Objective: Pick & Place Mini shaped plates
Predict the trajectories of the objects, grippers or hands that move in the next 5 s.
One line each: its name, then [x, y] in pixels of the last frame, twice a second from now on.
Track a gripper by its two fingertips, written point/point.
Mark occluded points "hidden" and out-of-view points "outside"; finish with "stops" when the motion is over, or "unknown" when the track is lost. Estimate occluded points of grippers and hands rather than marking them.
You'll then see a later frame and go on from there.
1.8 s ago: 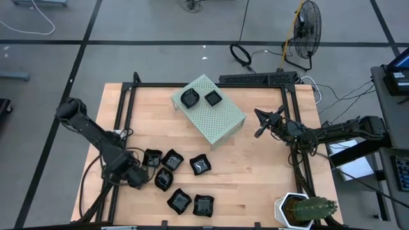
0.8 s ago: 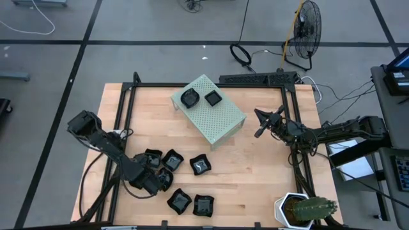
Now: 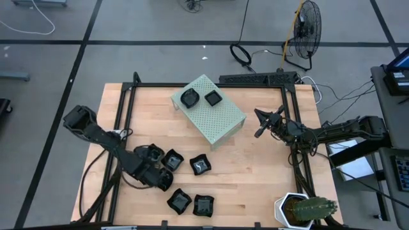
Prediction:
black rounded mini plate: hidden hidden [149, 171] [154, 169] [161, 159] [173, 139] [181, 109] [185, 95] [189, 95] stops
robot's left gripper: [136, 166]/[144, 167] [137, 170]/[145, 171] [139, 172]/[144, 173] [143, 171]/[143, 171] [148, 164]/[148, 164] [164, 140]/[164, 140] [174, 106]/[174, 106] [176, 89]/[176, 89] [182, 90]/[182, 90] stops

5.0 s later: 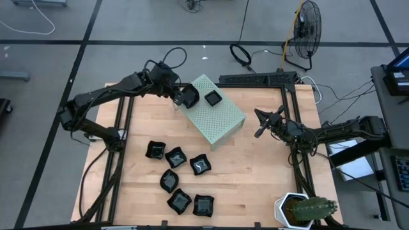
black rounded mini plate: [169, 181] [169, 181] [169, 181] [169, 181] [169, 181] [169, 181] [169, 179] [170, 178] [172, 169] [177, 133] [182, 97]
robot's left gripper: [181, 92]/[182, 92] [179, 89]/[182, 91] [170, 135]/[176, 139] [164, 170]/[169, 171] [157, 178]/[166, 179] [157, 179]/[166, 180] [161, 180]/[165, 180] [162, 181]/[164, 181] [161, 174]/[161, 174] [170, 136]/[170, 136] [175, 91]/[175, 91]

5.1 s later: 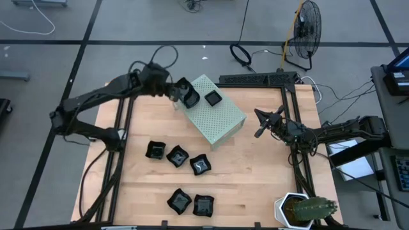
black rounded mini plate: [183, 90] [189, 95] stops
black wavy square mini plate: [155, 150] [155, 150] [155, 150] [155, 150] [155, 150] [155, 150] [155, 150] [157, 150] [160, 148] [172, 137] [196, 124]
robot's left gripper: [176, 88]/[176, 88] [182, 92]/[182, 92] [181, 91]/[184, 92] [178, 111]/[180, 113] [146, 141]/[157, 143] [140, 152]/[149, 153] [146, 152]/[154, 153] [148, 151]/[156, 153] [152, 152]/[153, 152] [163, 136]/[163, 136] [198, 121]/[198, 121]

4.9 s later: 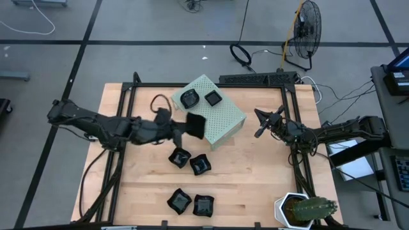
black wavy square mini plate: [195, 125] [203, 121] [210, 118] stops
robot's left gripper: [191, 123]/[191, 123] [206, 116]/[206, 116] [205, 117]/[205, 117] [203, 117]/[203, 117] [202, 117]/[205, 118] [193, 128]/[197, 133] [180, 156]/[184, 161] [168, 149]/[176, 154] [170, 149]/[176, 153] [168, 151]/[175, 155] [170, 152]/[175, 155]

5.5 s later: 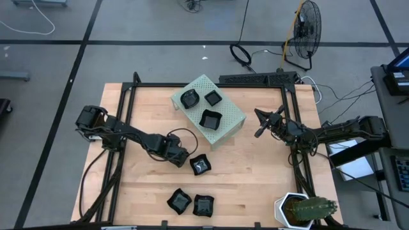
black wavy square mini plate: [178, 156] [178, 155] [185, 146] [201, 133] [205, 124] [210, 116] stops
robot's left gripper: [171, 152]/[174, 154] [174, 153]/[174, 153] [179, 143]/[179, 143] [201, 124]/[202, 124] [207, 112]/[207, 112] [206, 112]/[206, 112] [204, 108]/[207, 110] [207, 142]/[209, 147] [185, 194]/[187, 199] [175, 191]/[178, 195] [175, 194]/[177, 198]

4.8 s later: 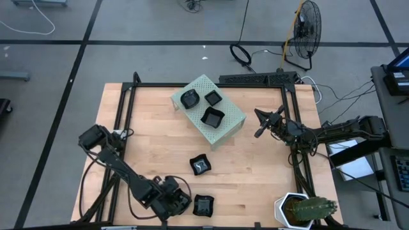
black wavy square mini plate: [180, 201] [182, 196] [185, 192] [194, 170] [203, 143] [212, 116] stops
robot's left gripper: [175, 193]/[177, 197] [175, 196]/[176, 197] [180, 191]/[180, 191] [194, 157]/[194, 157] [212, 121]/[212, 121] [206, 111]/[207, 111] [205, 109]/[207, 111] [209, 134]/[212, 139] [199, 152]/[202, 156] [197, 159]/[200, 163] [198, 160]/[200, 164]

